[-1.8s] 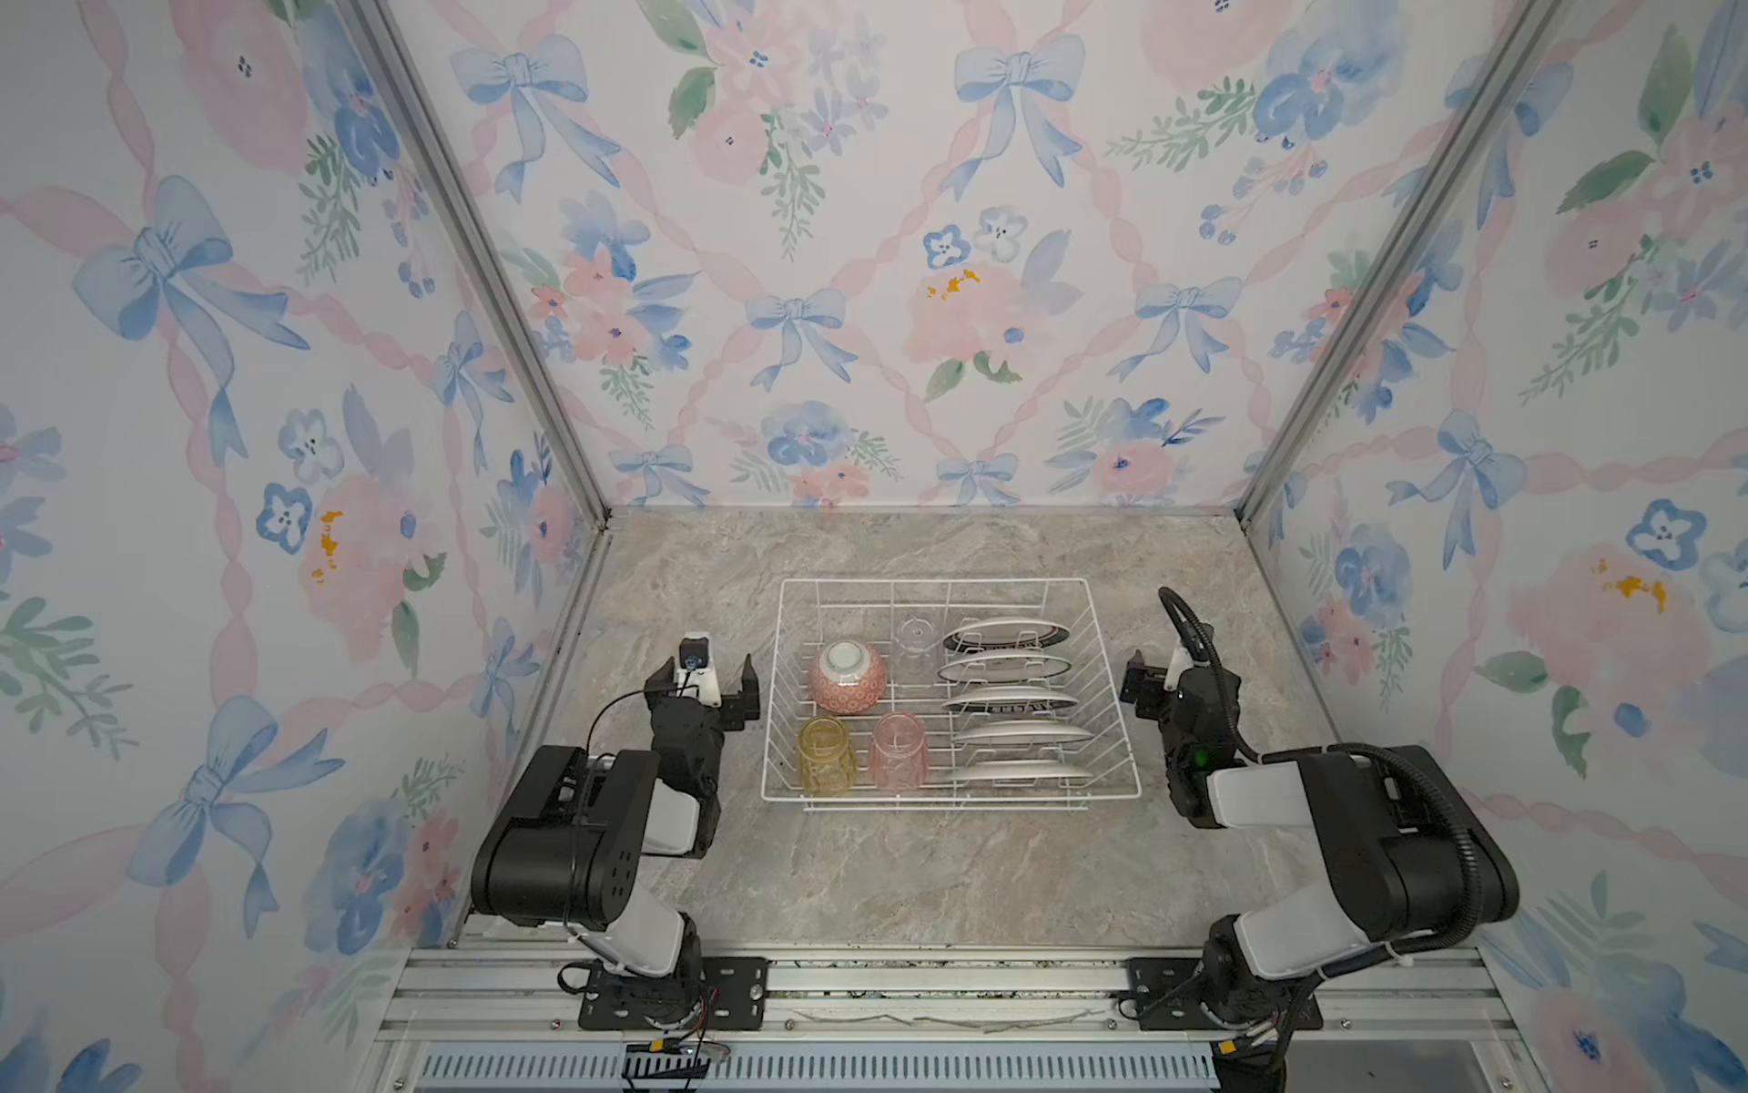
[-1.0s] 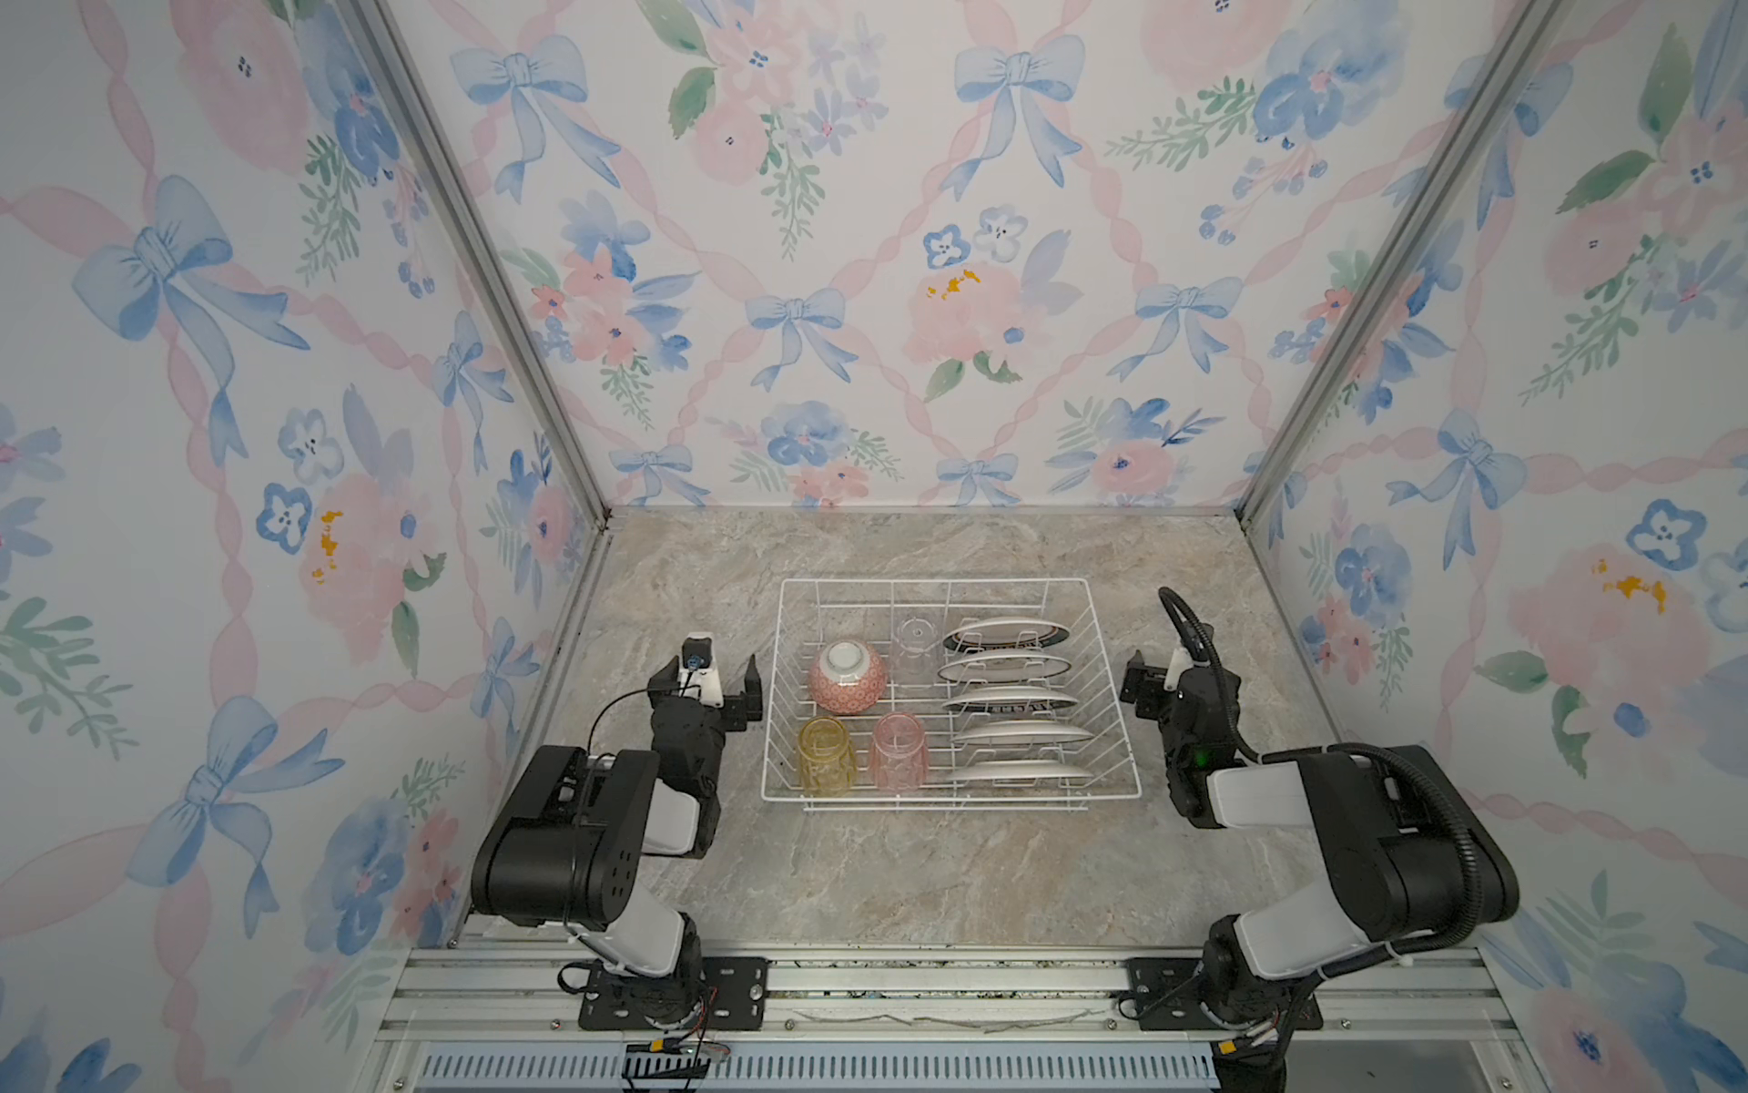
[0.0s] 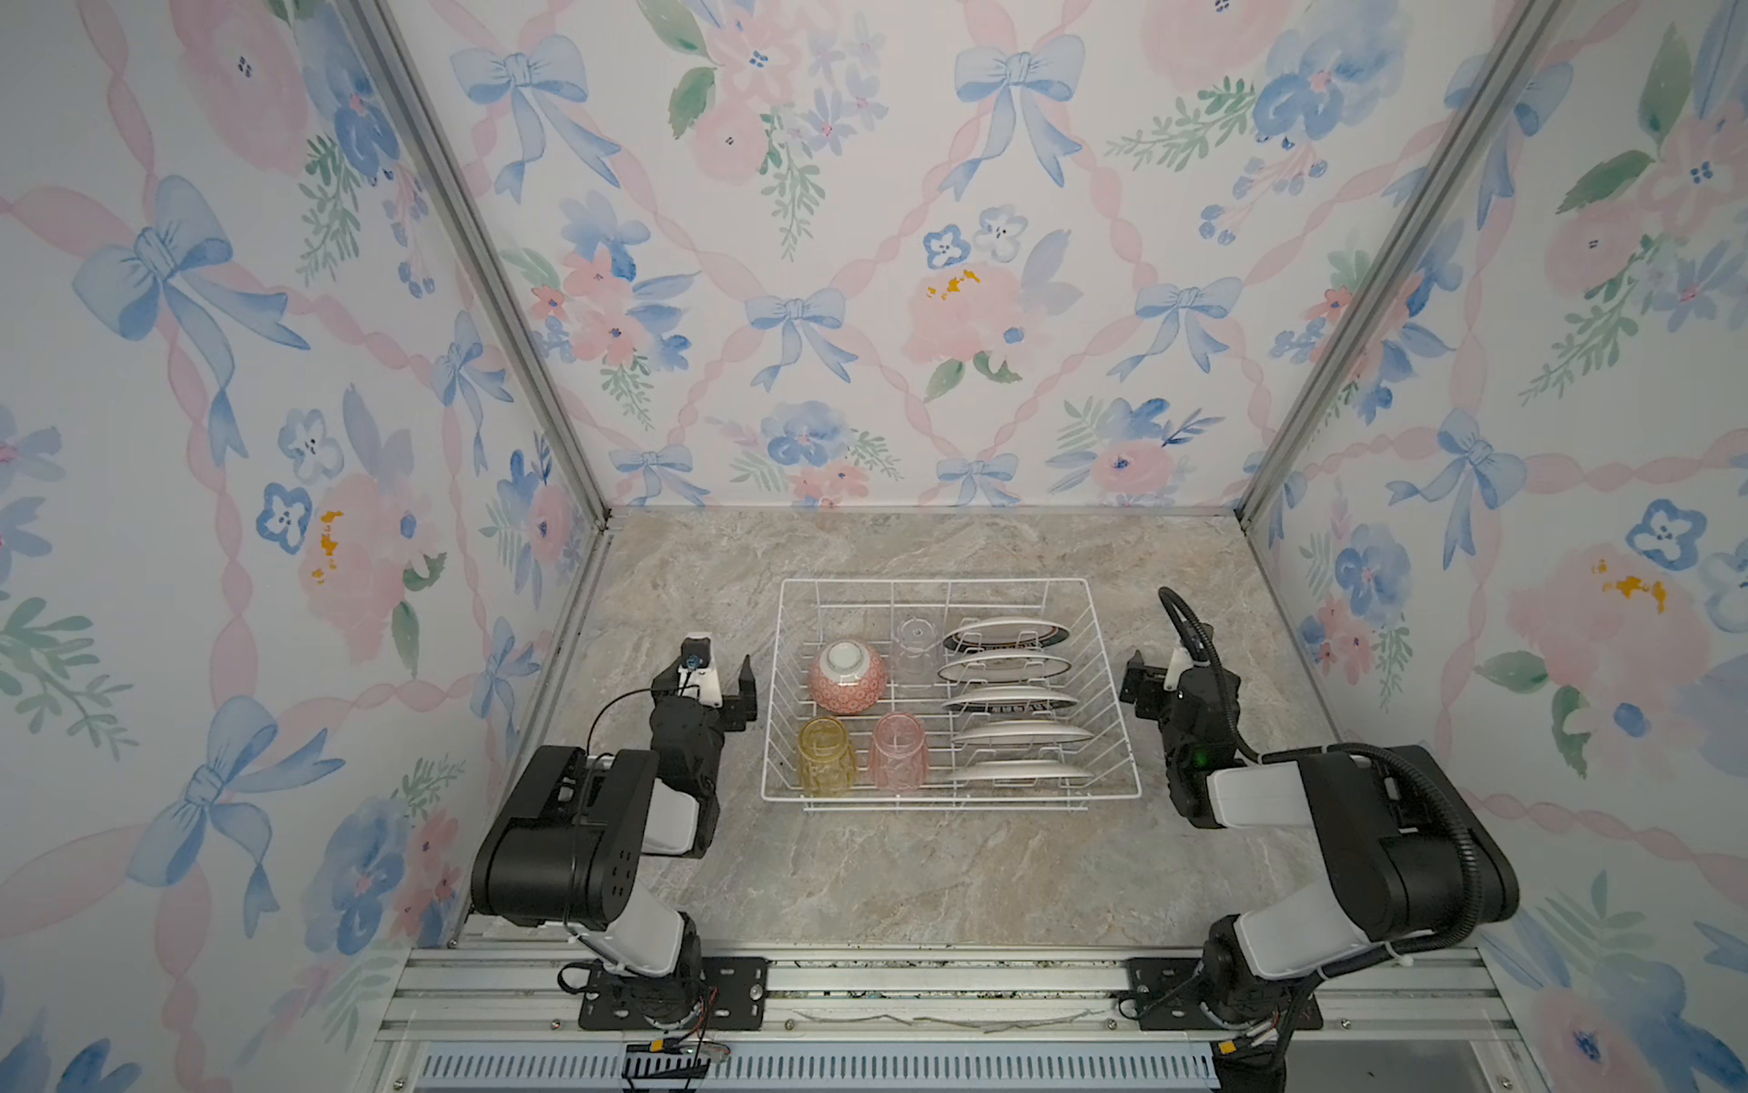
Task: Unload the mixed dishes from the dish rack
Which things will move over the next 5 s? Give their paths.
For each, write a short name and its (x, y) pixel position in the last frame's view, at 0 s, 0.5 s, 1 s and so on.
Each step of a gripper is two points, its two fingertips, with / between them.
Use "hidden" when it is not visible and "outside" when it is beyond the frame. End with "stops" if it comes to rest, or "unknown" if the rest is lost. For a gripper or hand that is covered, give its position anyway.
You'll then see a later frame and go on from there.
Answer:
robot's left gripper: (687, 660)/(746, 661) (708, 628)/(757, 632) (837, 539)/(881, 557) (949, 564)/(970, 591) (1006, 602)/(1013, 620) (1001, 609)/(1005, 623) (1011, 618)/(1015, 631) (1006, 620)/(1009, 631) (999, 615)/(1000, 618) (995, 605)/(995, 606) (992, 576)/(993, 578)
robot's right gripper: (1139, 654)/(1207, 664) (1139, 654)/(1208, 664) (1154, 650)/(1212, 660) (1160, 575)/(1218, 582) (1122, 615)/(1176, 617) (1137, 611)/(1194, 613) stops

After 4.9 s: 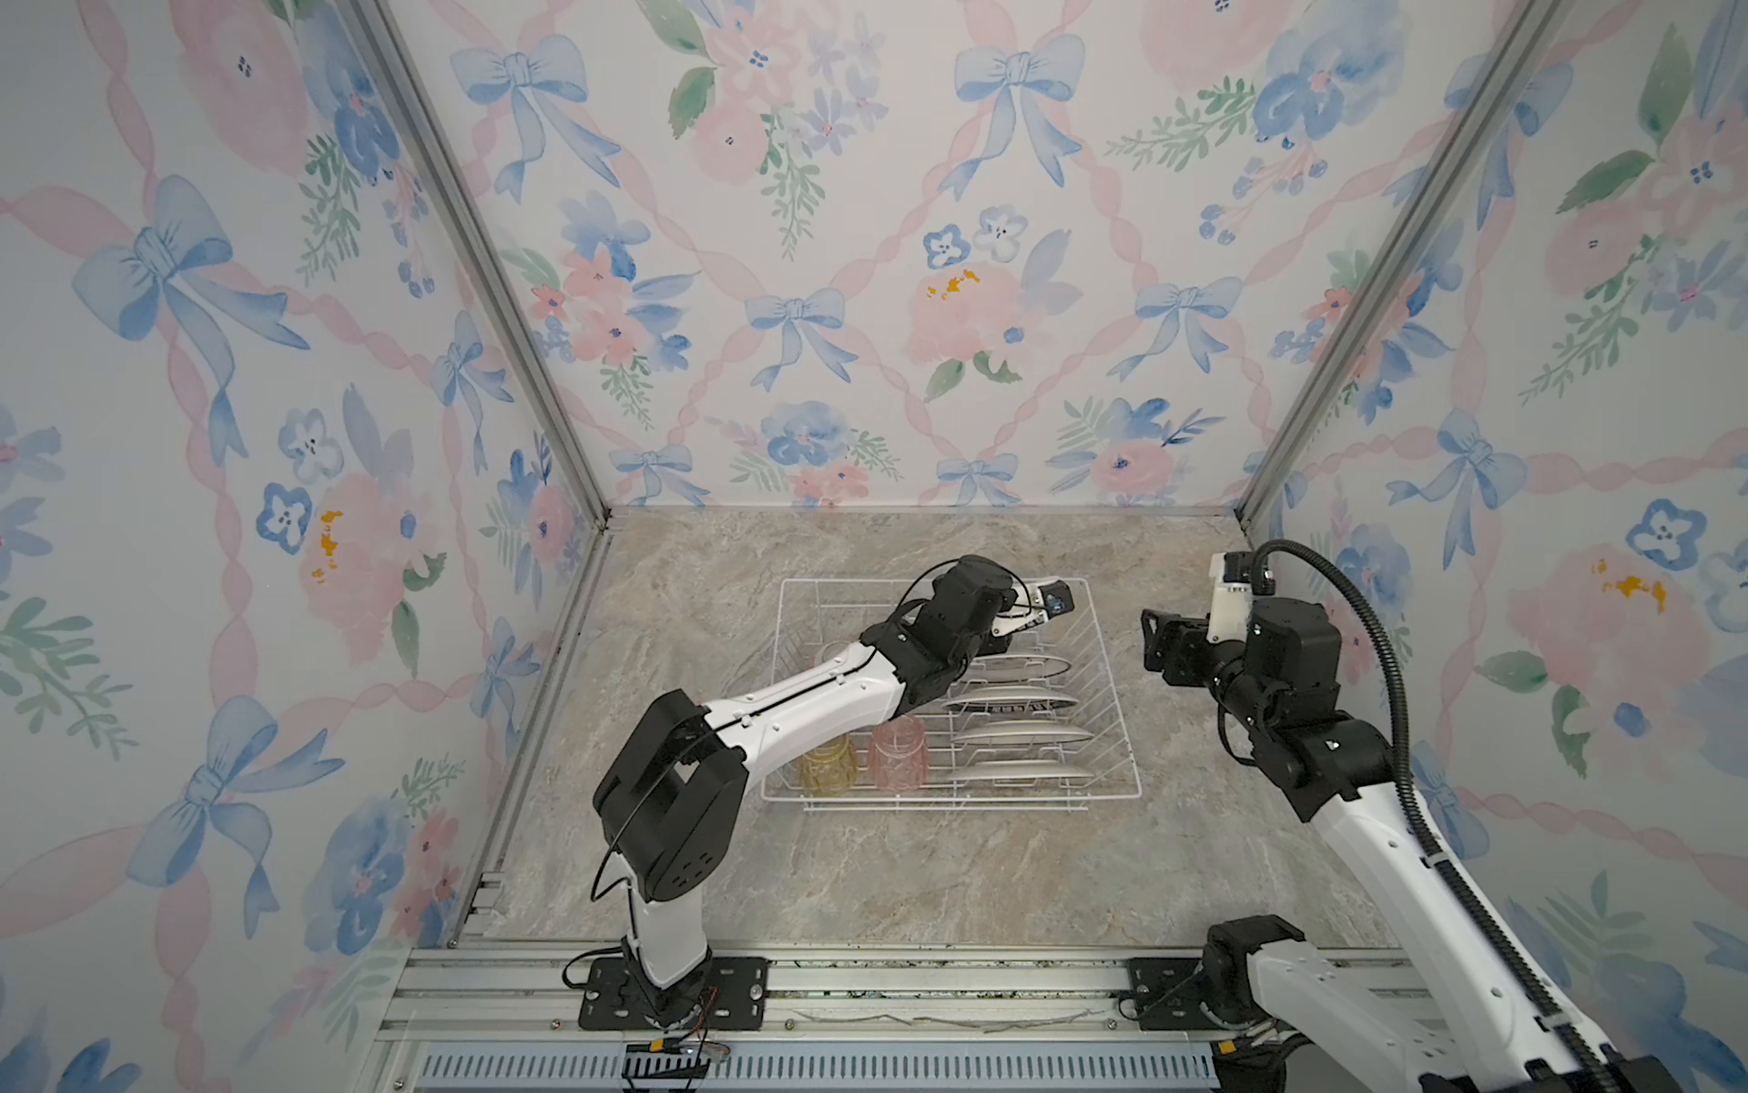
plate with dark green lettered rim: (989, 626) (969, 606) (949, 586) (934, 585) (890, 657) (877, 690) stops
clear glass cup: hidden hidden hidden (915, 650) (917, 629) (918, 618) stops
robot's left gripper: (991, 584)/(992, 586) (996, 563)/(997, 565) (958, 524)/(959, 526) (946, 520)/(948, 521) (951, 520)/(953, 522) (937, 535)/(938, 536) (897, 567)/(906, 573) (856, 596)/(886, 609) (833, 611)/(861, 621) (815, 659)/(840, 665) (815, 682)/(836, 686)
robot's right gripper: (1144, 614)/(1204, 618) (1129, 612)/(1173, 612) (1123, 608)/(1152, 609) (1103, 611)/(1126, 610) (1081, 619)/(1103, 617) (1050, 621)/(1078, 612) (1031, 639)/(1059, 623) (1023, 665)/(1050, 642) (1023, 652)/(1053, 629) stops

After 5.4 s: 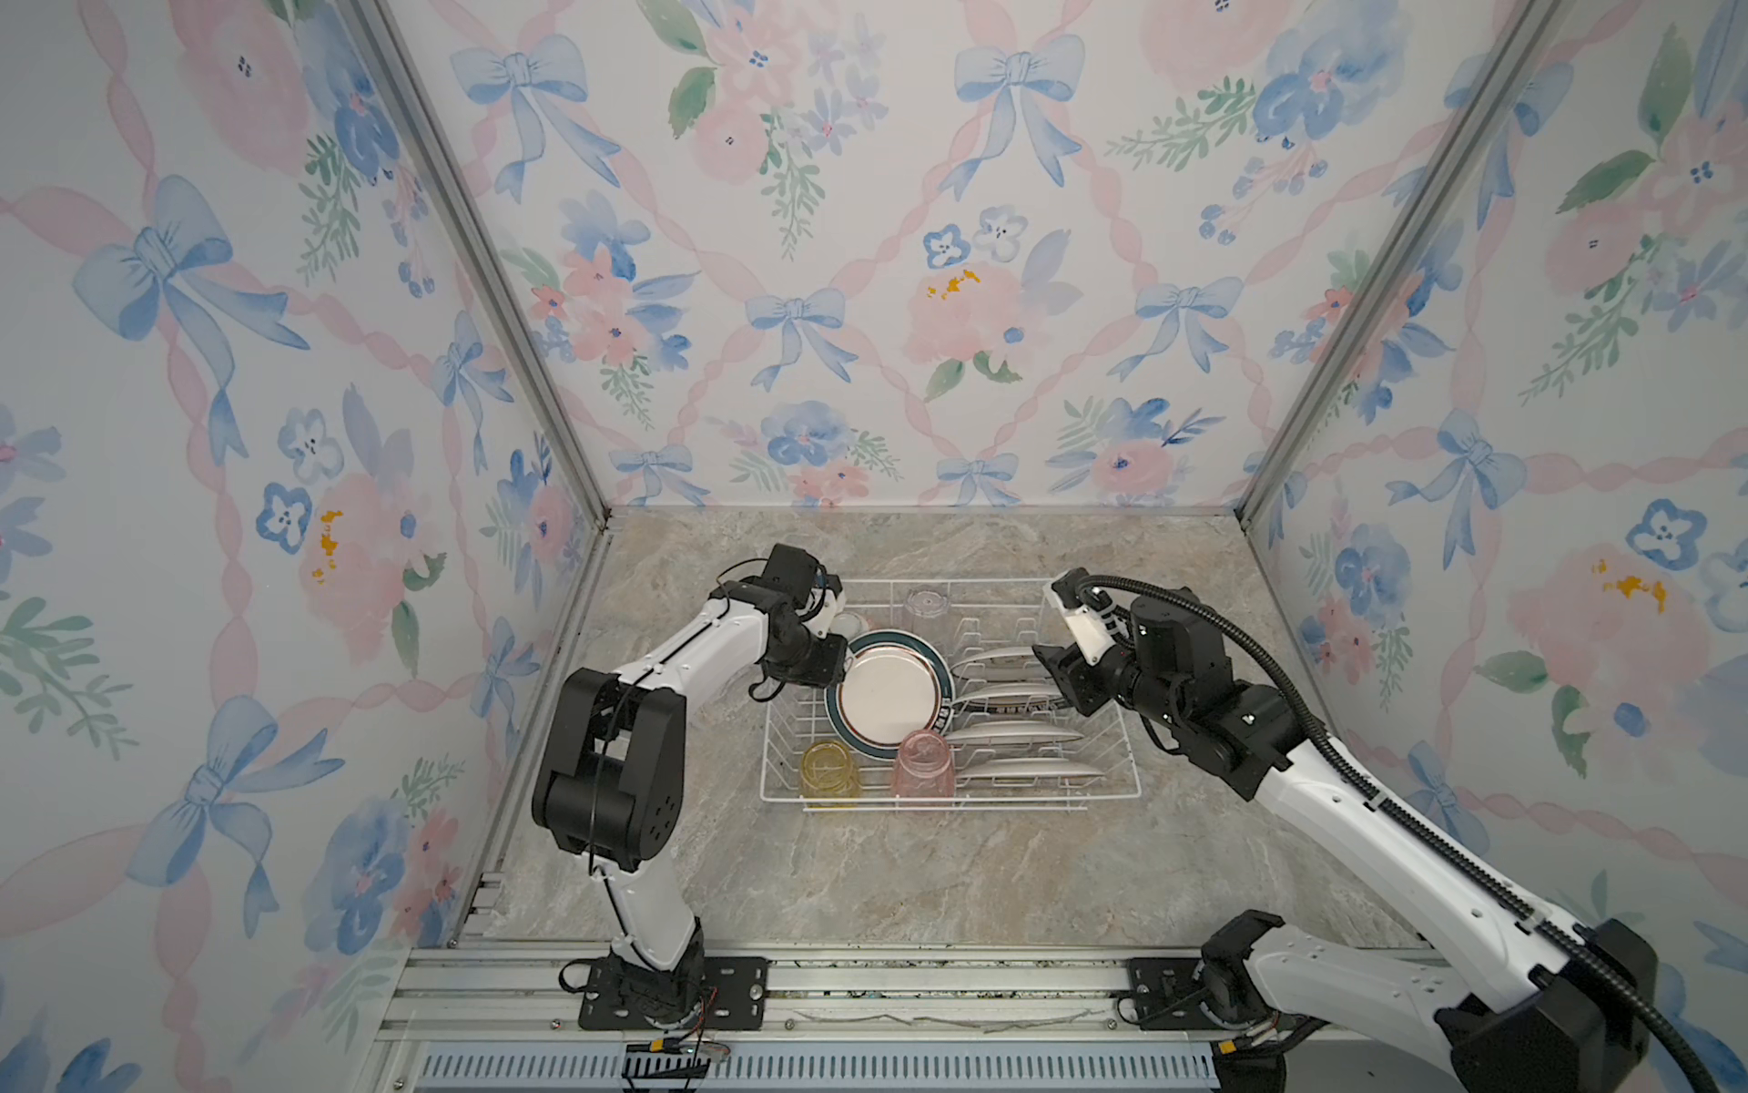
plate with dark green lettered rim: (890, 694) (890, 691) (866, 669) (864, 640) (869, 621) (879, 619) (887, 619) (890, 622) (893, 630) (898, 641) (994, 638)
robot's left gripper: (832, 678)/(837, 679) (837, 668)/(838, 668) (830, 630)/(832, 630) (829, 597)/(830, 598) (831, 579)/(832, 579) (836, 564)/(838, 565) (854, 565)/(855, 566) (864, 558)/(865, 558) (875, 558)/(876, 558) (883, 538)/(884, 538) (849, 527)/(861, 531)
robot's right gripper: (1034, 650)/(1066, 625) (1033, 650)/(1065, 626) (1031, 650)/(1062, 626) (1010, 655)/(1039, 631) (991, 642)/(1013, 624) (978, 642)/(997, 627) (972, 624)/(988, 613) (951, 611)/(963, 603) (936, 585)/(935, 585) (932, 596)/(932, 595) (1008, 574)/(1009, 574)

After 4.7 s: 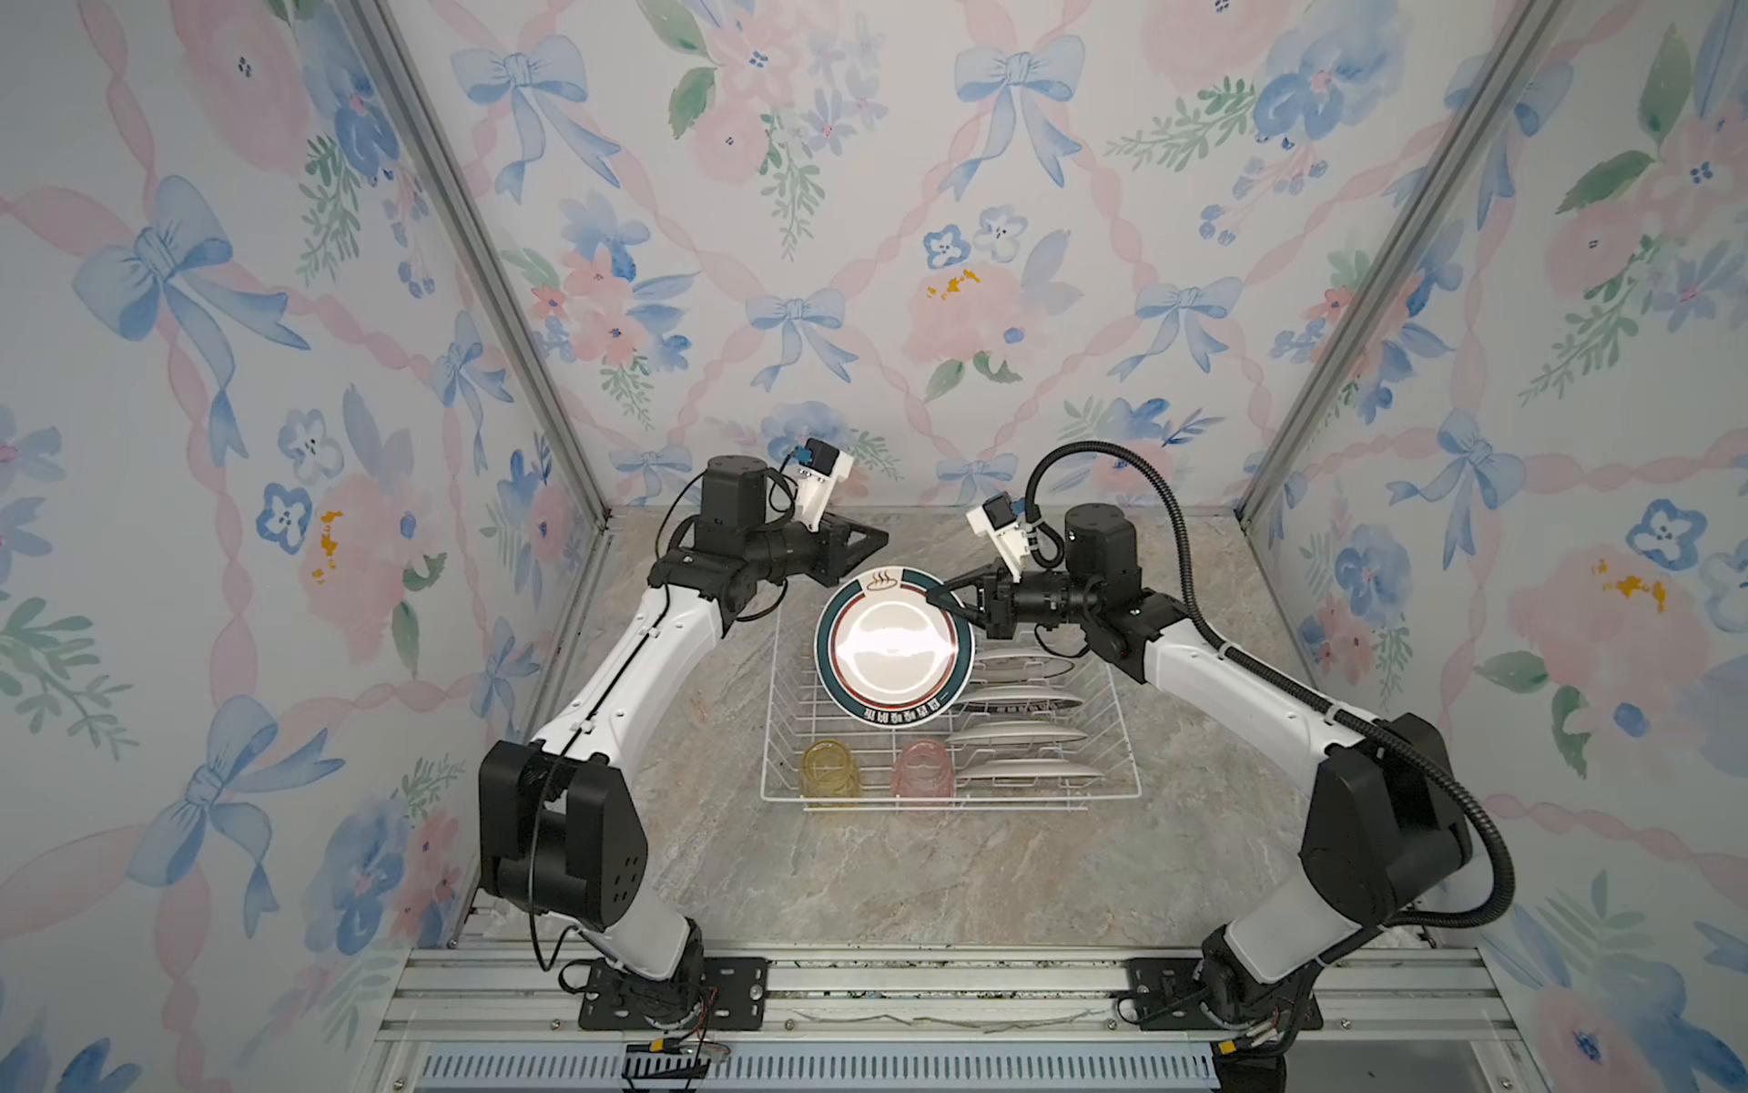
plate with dark green lettered rim: (893, 648) (1062, 631) (1195, 625) (1179, 653) (1165, 658) stops
robot's left gripper: (878, 535)/(883, 538) (837, 538)/(854, 544) (877, 598)/(903, 612) (905, 605)/(933, 624) (918, 592)/(946, 613) (953, 610)/(976, 637) (980, 619)/(997, 653) (1001, 624)/(1014, 659) (1016, 648)/(1020, 664) (1016, 645)/(1017, 649) (1012, 630)/(1013, 632)
robot's right gripper: (930, 594)/(931, 593) (1125, 544)/(1127, 544) (1252, 645)/(1253, 646) (1231, 655)/(1232, 657) (1205, 676)/(1217, 690) (1240, 645)/(1270, 668) (1194, 612)/(1230, 629) (1187, 608)/(1223, 624) stops

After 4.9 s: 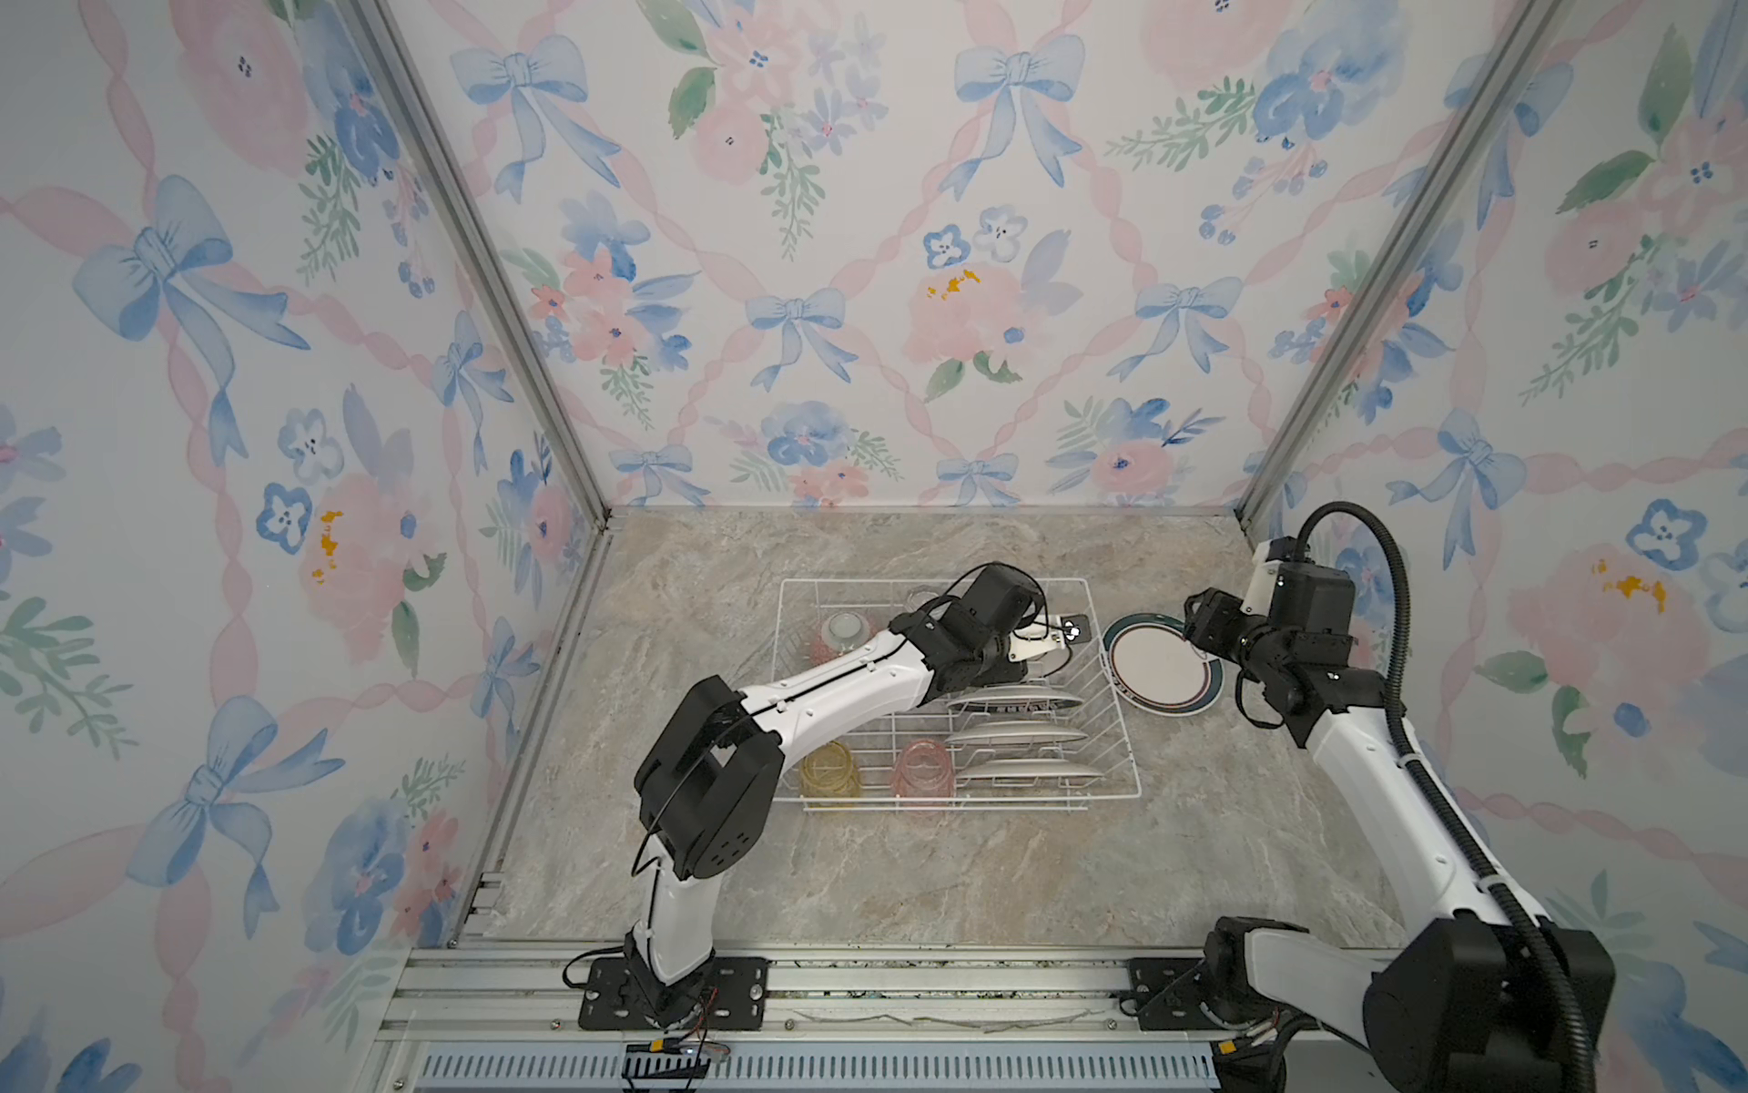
white plate with thin dark rim and central emblem: (1008, 659) (1004, 623) (1002, 585) (1010, 563) (1024, 566) (1038, 577) (1120, 583) (1217, 610) (1181, 643) (1163, 648) (1159, 656)
robot's left gripper: (1013, 631)/(1013, 633) (1002, 612)/(1003, 614) (975, 545)/(975, 546) (969, 525)/(970, 527) (993, 536)/(994, 537) (998, 534)/(1002, 537) (967, 521)/(990, 539) (905, 562)/(938, 581) stops
robot's right gripper: (1187, 602)/(1224, 617) (1167, 599)/(1203, 611) (1130, 586)/(1159, 590) (1094, 588)/(1110, 583) (1076, 586)/(1088, 580) (1074, 577)/(1075, 576) (1150, 561)/(1152, 562) (1243, 624)/(1245, 627) (1200, 656)/(1202, 658) (1184, 660)/(1189, 669) (1182, 668)/(1198, 688)

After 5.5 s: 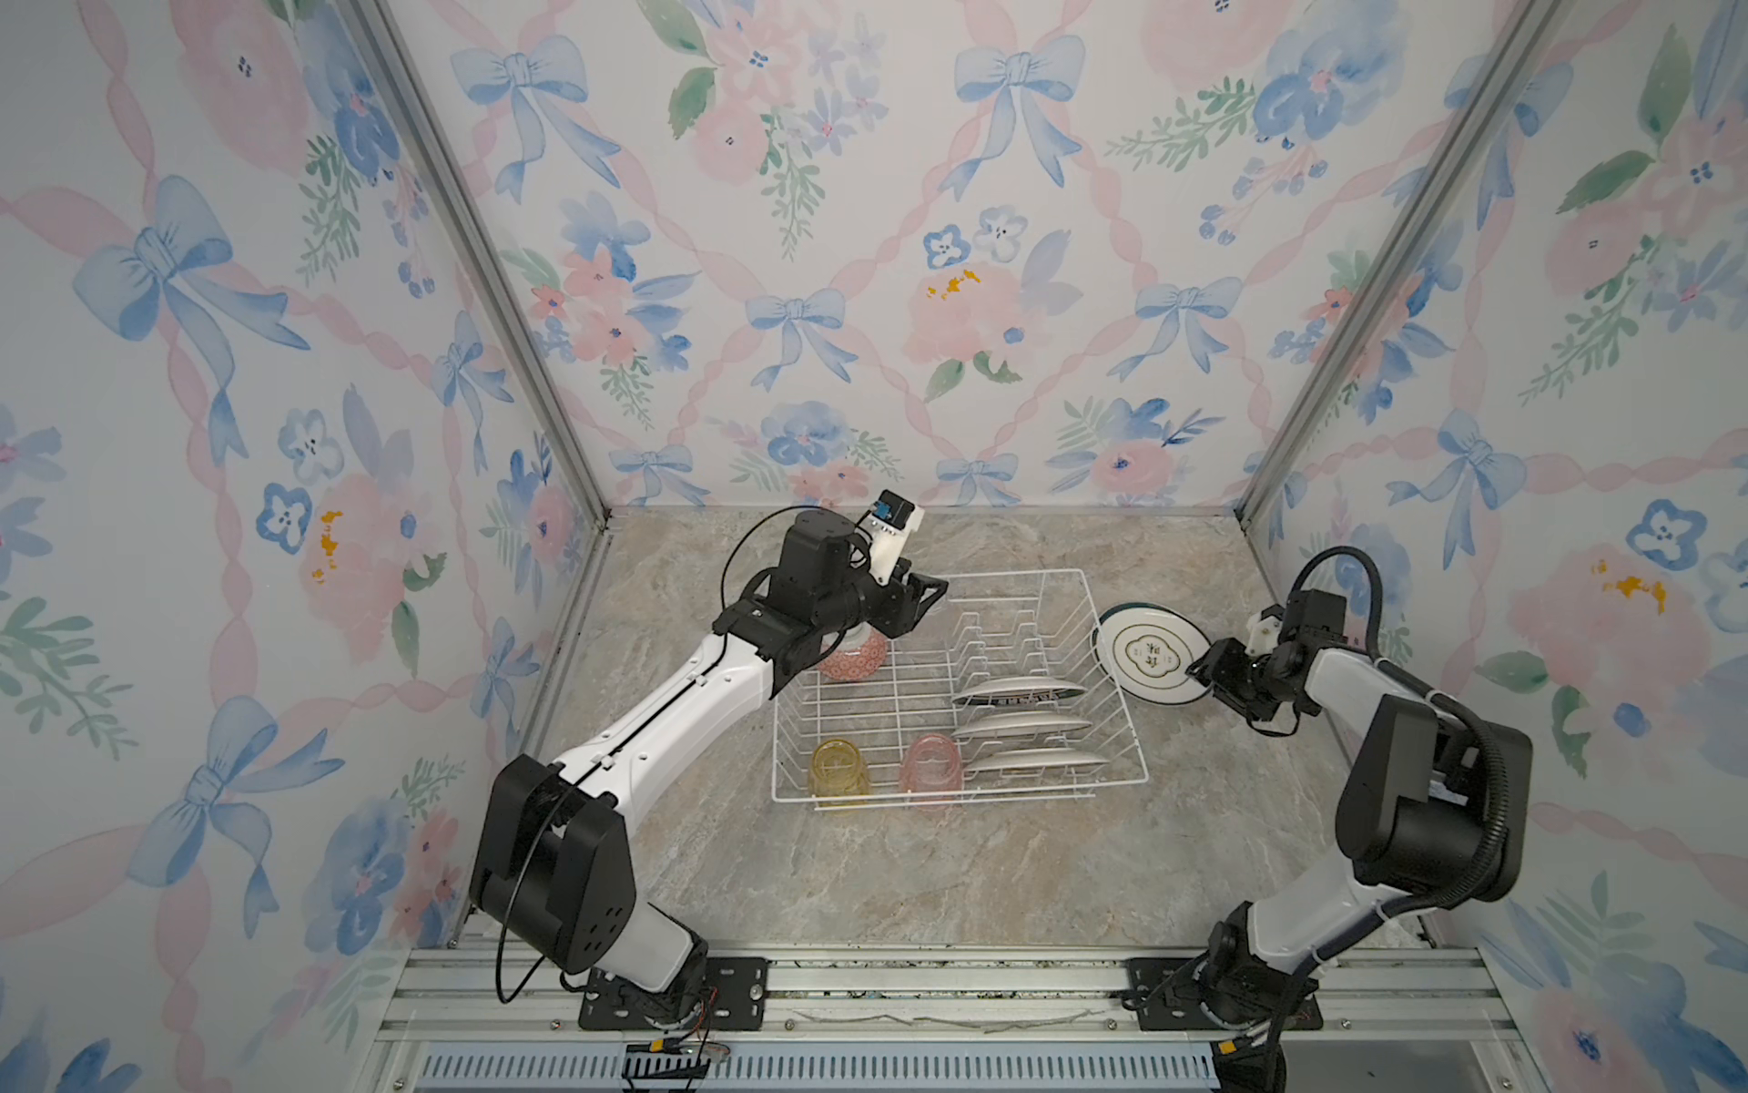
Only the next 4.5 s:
plate with green and red rim: (1019, 691) (1019, 691) (1019, 691) (1019, 691) (1019, 691) (1019, 691) (1019, 683) (1017, 669) (1000, 585) (1002, 554)
robot's left gripper: (911, 567)/(942, 586) (924, 593)/(954, 615) (960, 620)/(990, 654) (1009, 659)/(1027, 701) (1018, 659)/(1029, 694) (1027, 669)/(1030, 684) (1025, 657)/(1025, 659) (1018, 642)/(1019, 644) (982, 550)/(983, 551) (966, 523)/(967, 524)
robot's right gripper: (1187, 671)/(1214, 691) (1185, 674)/(1213, 694) (1185, 671)/(1215, 691) (1214, 632)/(1246, 653) (1218, 621)/(1252, 641) (1218, 621)/(1252, 641) (1216, 620)/(1250, 640) (1214, 620)/(1247, 640) (1195, 602)/(1227, 616) (1130, 592)/(1151, 591)

